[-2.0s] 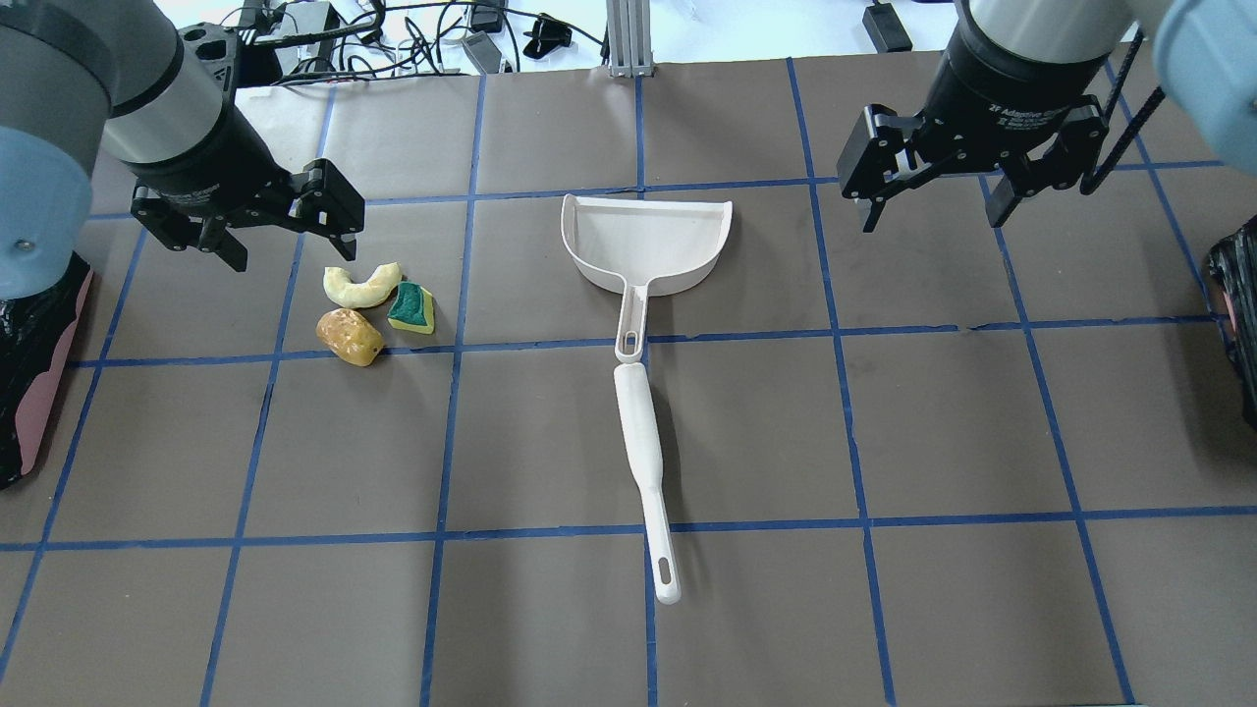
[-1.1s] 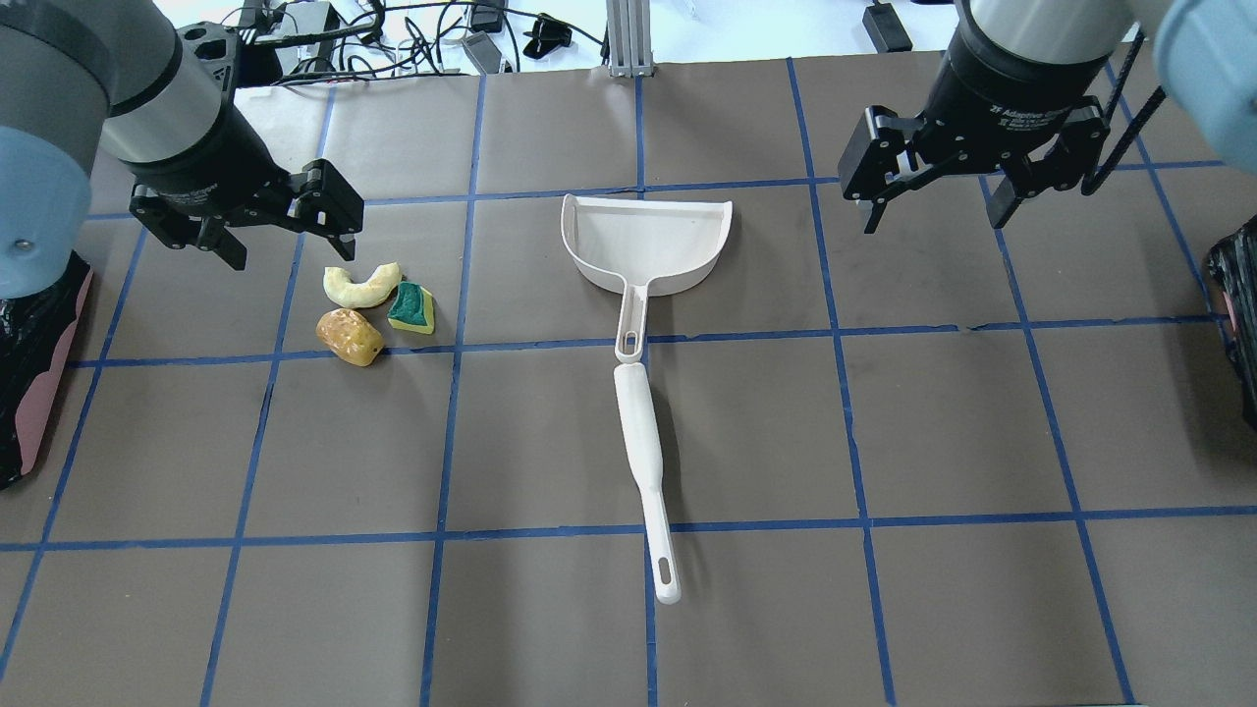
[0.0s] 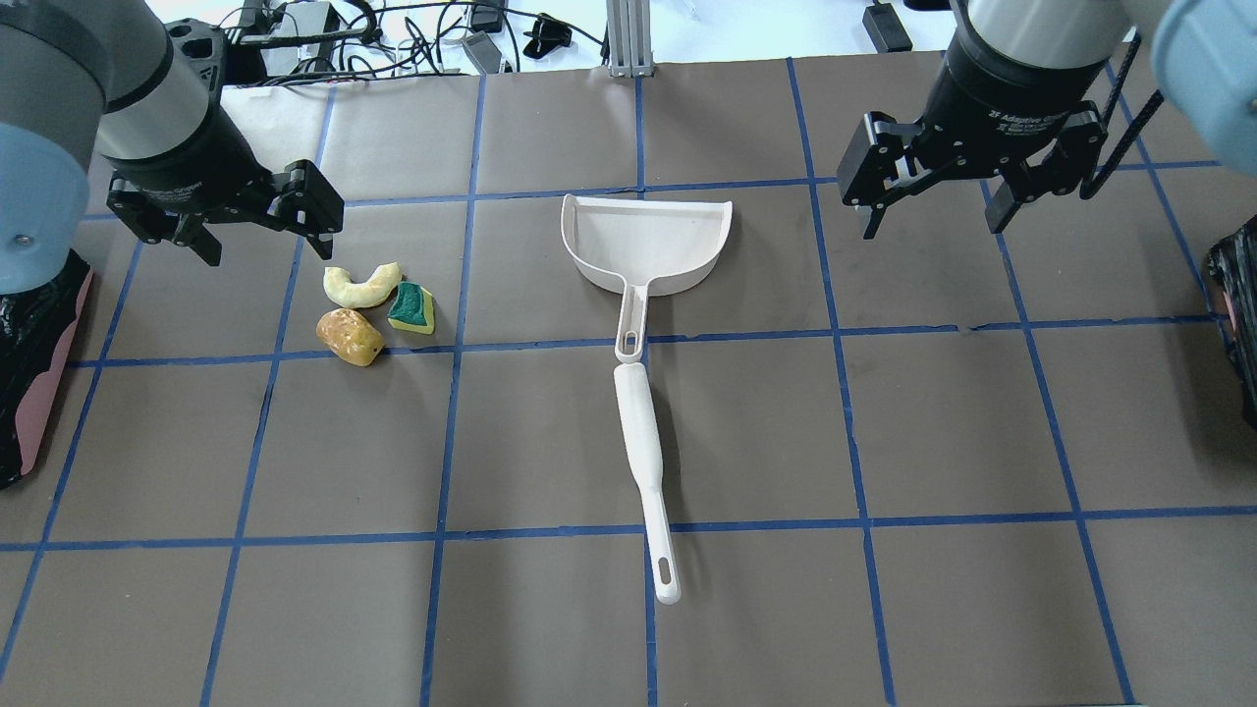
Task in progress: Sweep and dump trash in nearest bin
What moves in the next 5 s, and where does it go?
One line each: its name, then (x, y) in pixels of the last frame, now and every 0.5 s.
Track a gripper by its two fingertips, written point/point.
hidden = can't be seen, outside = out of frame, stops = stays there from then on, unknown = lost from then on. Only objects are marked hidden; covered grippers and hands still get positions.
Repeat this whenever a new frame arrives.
white dustpan: (644, 253) (644, 253) (644, 253) (644, 253) (644, 253) (644, 253) (644, 253) (644, 253) (649, 235) (654, 218) (650, 178)
white hand brush: (646, 473) (646, 473) (646, 473) (646, 473) (646, 473) (646, 473) (645, 474) (641, 477) (655, 482) (670, 486) (685, 489)
robot's left gripper: (224, 259)/(326, 253) (234, 253)/(332, 249) (273, 187)/(363, 183) (364, 149)/(447, 146) (472, 179)/(550, 180) (547, 215)/(622, 219) (589, 283)/(661, 291) (597, 311)/(666, 320) (609, 327)/(658, 334) (621, 329)/(647, 332) (601, 259)/(627, 263)
robot's right gripper: (870, 229)/(986, 224) (869, 230)/(985, 226) (841, 259)/(953, 252) (696, 374)/(796, 357) (644, 488)/(729, 464) (635, 548)/(710, 523) (632, 566)/(699, 543) (654, 563)/(680, 555) (659, 566)/(682, 561) (660, 573)/(685, 573) (651, 570)/(674, 578)

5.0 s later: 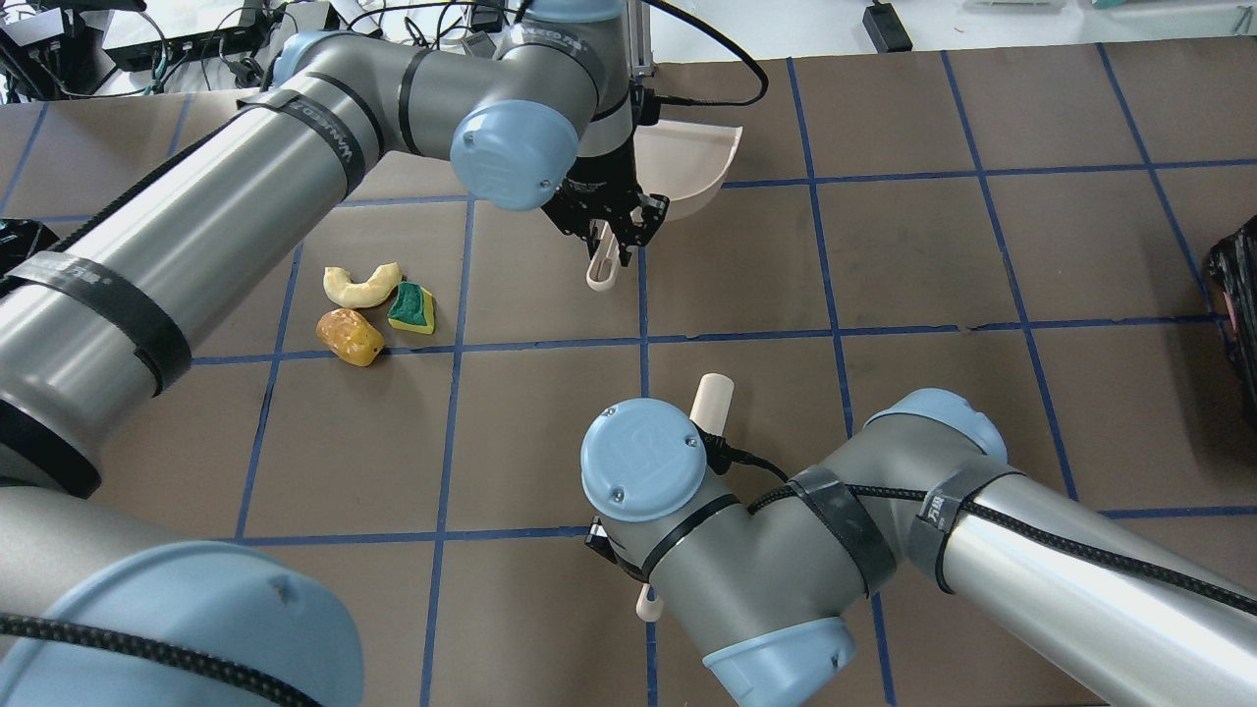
white dustpan: (648, 173) (502, 110) (307, 134) (212, 211) (188, 269) (209, 280) (232, 278) (234, 284) stops
white hand brush: (685, 489) (677, 467) (636, 463) (587, 461) (573, 460) (574, 455) (572, 438) (535, 412) (497, 385) (469, 377) (445, 384)
robot's left gripper: (596, 255)/(622, 259) (417, 184)/(440, 193) (180, 193)/(194, 209) (24, 234)/(23, 255) (52, 252)/(46, 273) (78, 255)/(70, 276) (116, 250)/(108, 270) (125, 263)/(116, 283) (115, 265)/(105, 284) stops
robot's right gripper: (650, 569)/(673, 577) (627, 538)/(649, 551) (573, 529)/(592, 545) (522, 524)/(540, 540) (519, 525)/(537, 542) (517, 524)/(535, 540) (516, 499)/(533, 515) (469, 441)/(483, 456) (432, 427)/(447, 442) (397, 426)/(412, 440) (381, 436)/(397, 449)

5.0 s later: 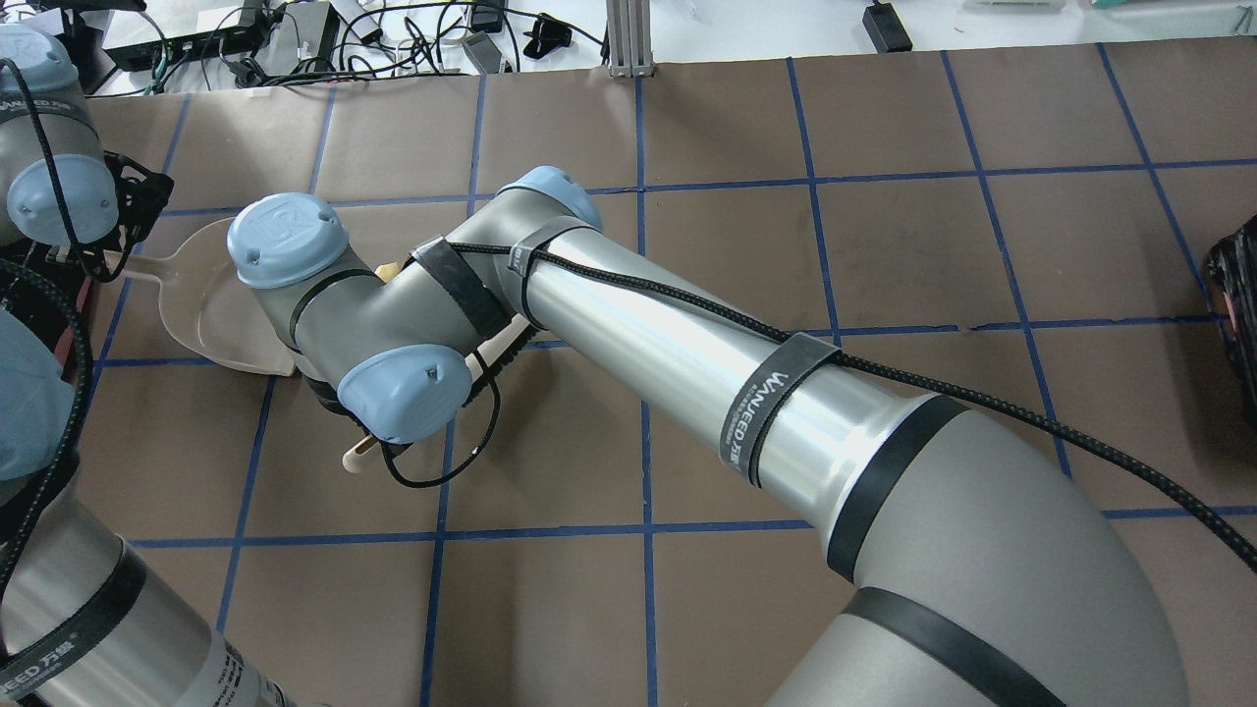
white dustpan: (238, 293) (242, 292) (246, 291) (248, 290) (250, 289) (252, 287) (255, 286) (265, 279) (248, 245) (144, 212) (28, 203)
white hand brush: (444, 385) (412, 385) (376, 375) (343, 371) (312, 367) (286, 366) (280, 368) (343, 375) (463, 389) (582, 425) (639, 451)
pale yellow curved food piece: (361, 287) (353, 282) (337, 276) (323, 264) (308, 254) (286, 256) (273, 257) hidden (255, 208) (155, 196) hidden
green and yellow sponge: hidden hidden hidden hidden (322, 281) hidden hidden hidden (267, 253) (175, 239) hidden
orange-brown bread roll: hidden hidden hidden hidden hidden hidden hidden (238, 308) (225, 277) (124, 253) hidden
robot's left gripper: (114, 256)/(103, 275) (117, 256)/(106, 274) (121, 255)/(111, 273) (122, 255)/(111, 274) (124, 255)/(114, 274) (126, 253)/(116, 272) (129, 254)/(119, 273) (141, 253)/(131, 272) (148, 238)/(142, 259) (37, 230)/(36, 253) outside
robot's right gripper: (380, 437)/(396, 450) (358, 441)/(374, 454) (327, 436)/(344, 447) (305, 441)/(326, 448) (283, 445)/(306, 448) (259, 445)/(283, 444) (259, 452)/(285, 451) (310, 465)/(336, 465) (438, 467)/(462, 469) (580, 521)/(605, 522) (629, 541)/(654, 541)

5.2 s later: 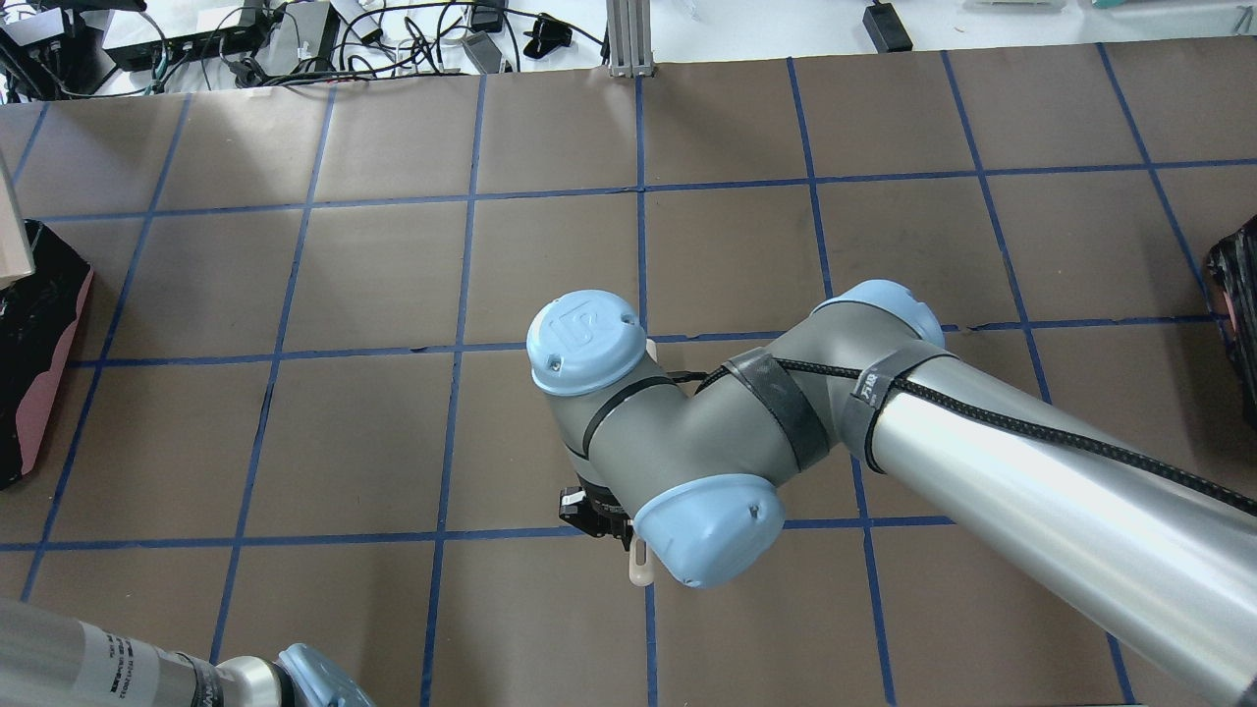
white dustpan: (0, 206) hidden hidden hidden hidden hidden hidden hidden hidden (185, 73) (364, 84)
robot's left gripper: outside outside outside outside outside outside outside outside outside (32, 139)/(52, 159) (289, 173)/(316, 181)
robot's right gripper: (632, 541)/(657, 541) (644, 533)/(668, 534) (636, 532)/(660, 534) (626, 539)/(650, 540) (627, 542)/(651, 543) (626, 541)/(650, 543) (622, 536)/(651, 537) (603, 508)/(662, 512) (573, 439)/(669, 447) (617, 367)/(729, 377) (714, 285)/(829, 292)

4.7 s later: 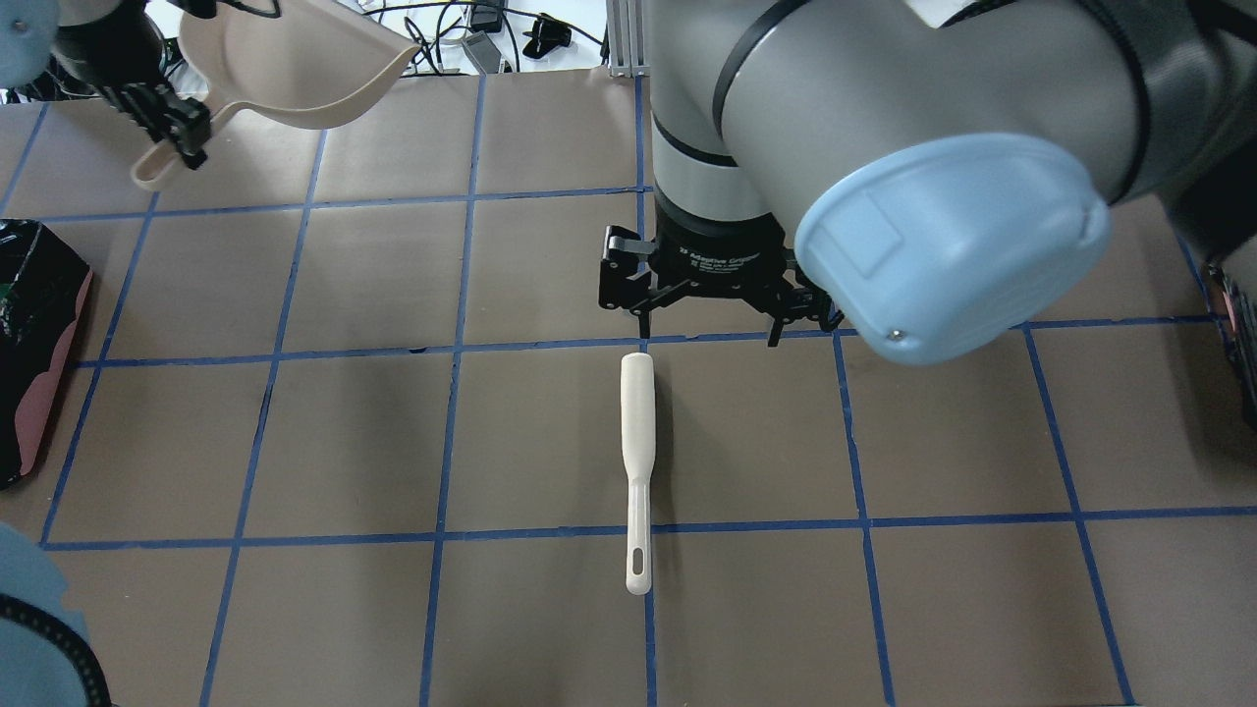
white dustpan: (285, 65) (440, 101) (553, 151) (605, 192) (626, 214) (638, 229) (648, 242) stops
robot's left gripper: (176, 150)/(201, 164) (365, 198)/(392, 204) (490, 246)/(516, 252) (553, 278)/(579, 283) (585, 295)/(610, 300) (601, 311)/(626, 316) (610, 319)/(635, 323) (612, 320)/(637, 324) (620, 320)/(645, 324) stops
robot's right gripper: (655, 326)/(769, 335) (786, 251)/(902, 251) (870, 255)/(984, 247) (881, 263)/(996, 254) stops

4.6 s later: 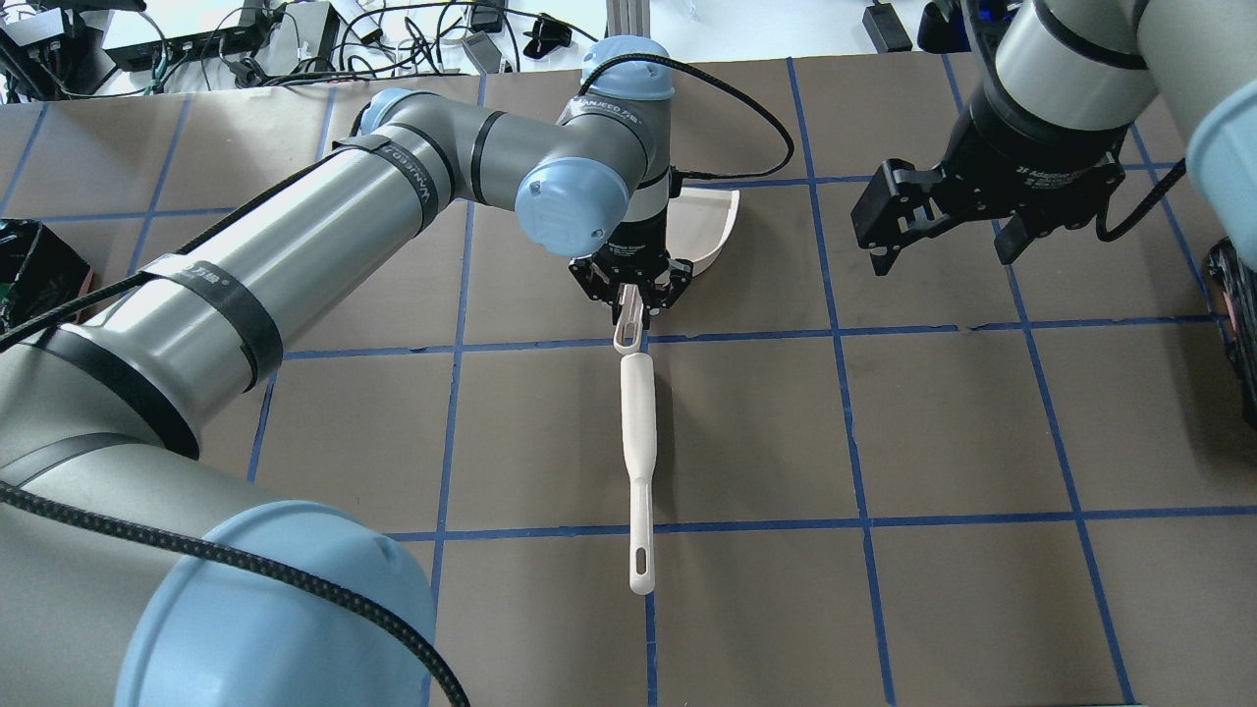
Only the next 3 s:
robot's left gripper: (621, 322)/(646, 324) (620, 320)/(650, 324) (597, 302)/(667, 308) (503, 228)/(581, 230) (365, 163)/(451, 152) (238, 145)/(336, 126) (230, 186)/(331, 165)

